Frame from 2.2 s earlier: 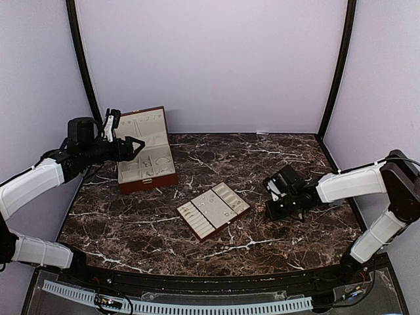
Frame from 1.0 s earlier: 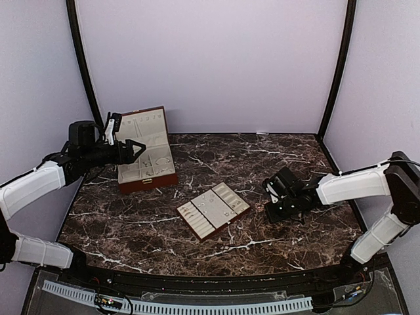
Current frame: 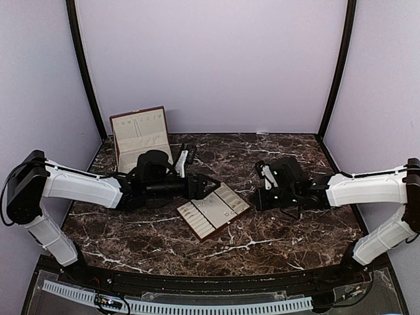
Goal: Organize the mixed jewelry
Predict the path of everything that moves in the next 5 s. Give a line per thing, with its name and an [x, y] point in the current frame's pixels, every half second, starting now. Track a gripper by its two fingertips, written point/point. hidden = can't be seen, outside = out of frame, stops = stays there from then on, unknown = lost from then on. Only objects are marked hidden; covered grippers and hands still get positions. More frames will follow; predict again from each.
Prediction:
small stud earring: hidden hidden hidden hidden hidden hidden hidden [241, 183] [231, 190] [224, 196] [223, 198]
robot's left gripper: [207, 182]/[219, 184] [228, 194]/[236, 195] [232, 198]/[237, 199] [234, 200]/[239, 200] [235, 199]/[240, 199] [237, 197]/[239, 197] [238, 197]/[239, 197] [230, 199]/[230, 200] [226, 205]/[226, 205] stops
robot's right gripper: [251, 199]/[251, 199] [242, 191]/[243, 191] [240, 189]/[241, 189] [239, 188]/[239, 187] [238, 188]/[239, 188] [237, 189]/[238, 189] [234, 189]/[240, 188] [239, 180]/[248, 180] [228, 193]/[232, 193] [225, 196]/[227, 196] [223, 198]/[224, 198]

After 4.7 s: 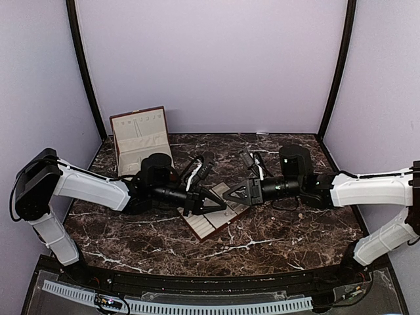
robot's left gripper: [225, 207]/[225, 207] [225, 207]/[225, 207] [220, 202]/[222, 210] [166, 151]/[176, 155] [141, 145]/[154, 147] stops
robot's right gripper: [224, 197]/[226, 196] [223, 199]/[224, 198] [226, 198]/[227, 197] [224, 204]/[225, 204] [216, 219]/[217, 219] [216, 219]/[217, 218] [216, 220]/[217, 219] stops

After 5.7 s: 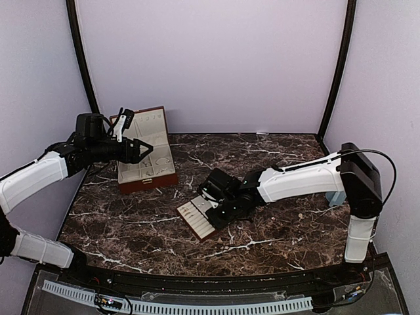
small pearl earring: [273, 219] [273, 219] [273, 219] [273, 219] [273, 219] hidden hidden [255, 191] [248, 191] [233, 191] [230, 189]
robot's left gripper: [139, 145]/[152, 148] [134, 145]/[148, 148] [130, 144]/[145, 148] [130, 144]/[145, 148] [130, 144]/[145, 148] [130, 144]/[145, 148] [130, 144]/[145, 148] [140, 147]/[153, 152] [194, 174]/[204, 187] [225, 183]/[236, 202] [229, 185]/[234, 194]
robot's right gripper: [212, 221]/[217, 218] [212, 208]/[220, 203] [262, 203]/[268, 202] [271, 213]/[276, 212] [272, 214]/[275, 214] [273, 215]/[273, 215] [273, 214]/[274, 214] [263, 196]/[263, 196] [243, 185]/[243, 185] [230, 187]/[230, 187] [229, 186]/[229, 186]

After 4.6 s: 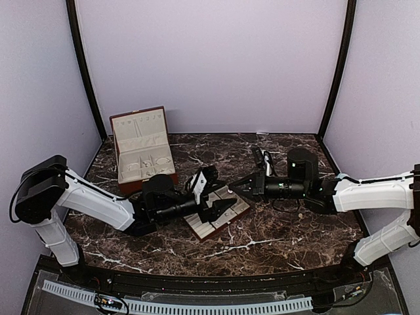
robot's left gripper: [225, 183]/[235, 199] [229, 187]/[234, 194] [230, 186]/[234, 193] [232, 187]/[232, 188] [230, 189]/[230, 190] [217, 194]/[218, 194] [214, 203]/[214, 203] [213, 206]/[213, 206] stops
robot's right gripper: [230, 187]/[230, 187] [229, 185]/[229, 185] [228, 184]/[228, 184] [228, 184]/[228, 184] [228, 182]/[229, 183] [232, 180]/[238, 182] [219, 194]/[227, 193] [210, 201]/[219, 200] [212, 201]/[219, 201] [217, 201]/[223, 202] [212, 197]/[220, 198]

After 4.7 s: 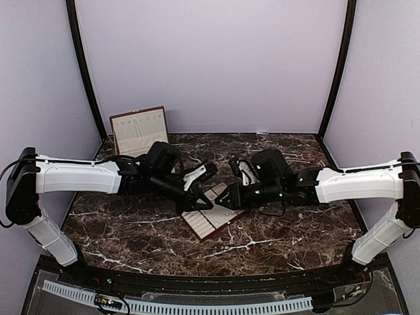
robot's left gripper: [212, 207]/[212, 207] [212, 210]/[213, 211] [213, 212]/[213, 212] [213, 212]/[213, 212] [213, 212]/[213, 213] [212, 205]/[214, 217] [192, 179]/[198, 196] [148, 151]/[161, 155] stops
robot's right gripper: [216, 201]/[223, 202] [215, 198]/[222, 198] [213, 200]/[217, 199] [210, 205]/[213, 204] [210, 206]/[211, 206] [215, 199]/[216, 199] [226, 205]/[227, 205] [223, 212]/[224, 211] [220, 220]/[221, 219] stops

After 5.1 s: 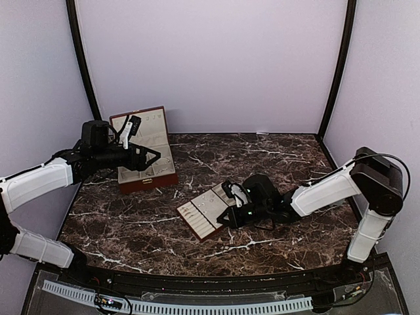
robot's left gripper: [147, 151]/[160, 155] [148, 151]/[160, 155] [148, 151]/[160, 155] [148, 151]/[160, 155] [148, 151]/[160, 155] [148, 151]/[160, 155] [177, 166]/[183, 180] [214, 180]/[216, 198] [223, 190]/[224, 202] [223, 189]/[224, 197] [184, 164]/[188, 170]
robot's right gripper: [218, 220]/[219, 220] [218, 220]/[219, 220] [218, 220]/[219, 219] [219, 218]/[220, 218] [218, 220]/[219, 219] [218, 221]/[219, 221] [222, 192]/[223, 192] [225, 190]/[225, 190] [225, 188]/[225, 189] [225, 189]/[225, 189] [238, 213]/[239, 212]

